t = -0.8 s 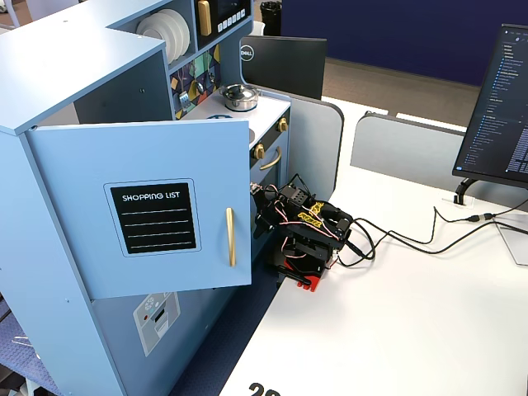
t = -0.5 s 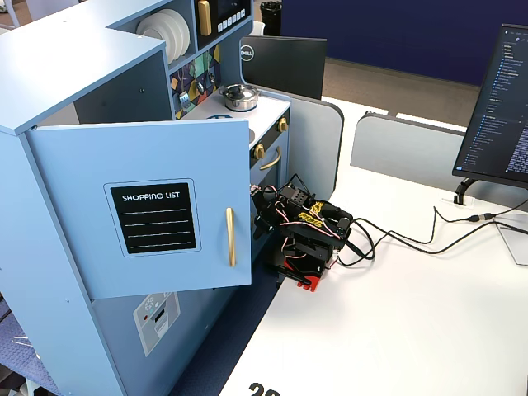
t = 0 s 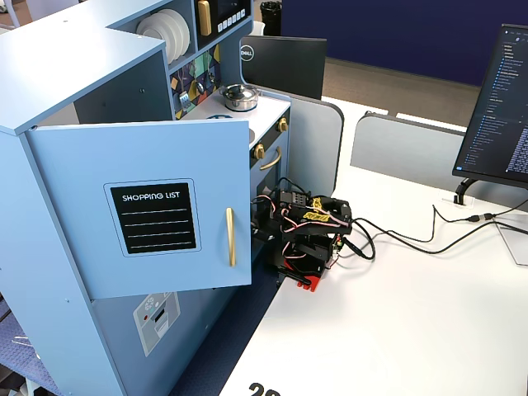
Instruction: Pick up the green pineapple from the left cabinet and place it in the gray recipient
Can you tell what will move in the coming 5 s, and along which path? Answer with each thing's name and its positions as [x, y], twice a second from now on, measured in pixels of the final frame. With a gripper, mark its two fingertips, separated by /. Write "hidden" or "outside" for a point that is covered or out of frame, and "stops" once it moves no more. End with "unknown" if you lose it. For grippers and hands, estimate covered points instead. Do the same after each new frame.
black robot gripper: [232, 243]/[227, 234] [207, 236]/[203, 221] [182, 228]/[179, 208] [159, 221]/[157, 198] [151, 214]/[150, 201] [176, 214]/[174, 203] [185, 182]/[186, 172] [189, 141]/[194, 132] [188, 122]/[196, 112] [188, 140]/[197, 127] [224, 183]/[227, 171]

